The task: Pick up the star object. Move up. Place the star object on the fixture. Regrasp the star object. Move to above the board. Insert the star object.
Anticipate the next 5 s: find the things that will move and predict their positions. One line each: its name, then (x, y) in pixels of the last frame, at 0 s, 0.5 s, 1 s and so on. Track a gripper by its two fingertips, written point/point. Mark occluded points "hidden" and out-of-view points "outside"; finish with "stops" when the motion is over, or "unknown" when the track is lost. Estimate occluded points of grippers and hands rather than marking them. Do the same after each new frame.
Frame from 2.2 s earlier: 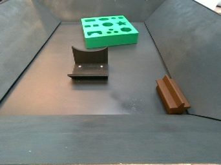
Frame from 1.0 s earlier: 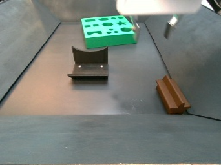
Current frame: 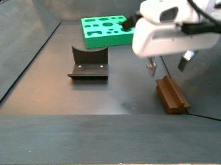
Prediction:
brown star-shaped peg: (172, 95) (172, 95) (171, 95) (168, 95) (164, 95) (163, 94) (165, 90) (167, 81) (170, 72) (168, 59) (164, 45)
gripper: (153, 75)/(178, 71) (146, 90)/(172, 85) (149, 91)/(176, 86) (150, 92)/(176, 88) (149, 94)/(160, 92) (148, 91)/(160, 89) (150, 89)/(161, 87) (151, 81)/(164, 79) (153, 72)/(167, 70) (157, 60)/(171, 58) (162, 44)/(178, 42)

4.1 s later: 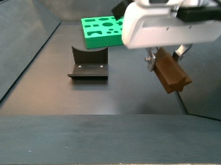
brown star-shaped peg: (171, 71) (167, 56) (164, 42) (160, 28) (145, 25) (129, 22) (115, 19) (104, 18) (94, 19) (90, 31) (91, 50)
gripper: (154, 69)/(167, 68) (158, 57)/(172, 55) (163, 40)/(178, 39) (144, 29)/(160, 29) (130, 24)/(146, 24) (118, 21)/(133, 21) (105, 17)/(119, 18) (96, 15)/(109, 16) (86, 14)/(99, 15) (83, 27)/(96, 27) (84, 46)/(95, 45)

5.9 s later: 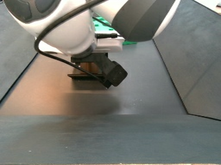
gripper: (77, 52)/(101, 52) (73, 36)/(100, 36) (70, 19)/(99, 18) (72, 4)/(101, 3) (72, 6)/(101, 4) (72, 7)/(101, 4) (72, 7)/(102, 5) (72, 5)/(103, 4) (71, 5)/(103, 4) (76, 28)/(105, 25) (78, 46)/(104, 43)

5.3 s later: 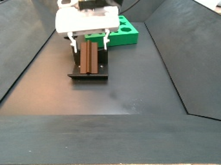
brown star-shaped peg: (89, 58) (89, 53) (88, 37) hidden hidden hidden hidden hidden hidden hidden (120, 1)
gripper: (79, 54)/(104, 51) (85, 54)/(96, 53) (82, 37)/(95, 36) (79, 16)/(93, 16) outside outside outside outside outside outside outside

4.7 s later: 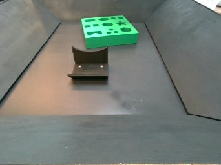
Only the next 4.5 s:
brown star-shaped peg: hidden (120, 1) (123, 3) (123, 8) (122, 12) stops
gripper: outside outside outside (120, 3)/(128, 4) (120, 7)/(127, 8) (118, 8)/(125, 8) (118, 8)/(125, 8) (118, 8)/(125, 8) (118, 8)/(125, 9) (118, 9)/(125, 10)

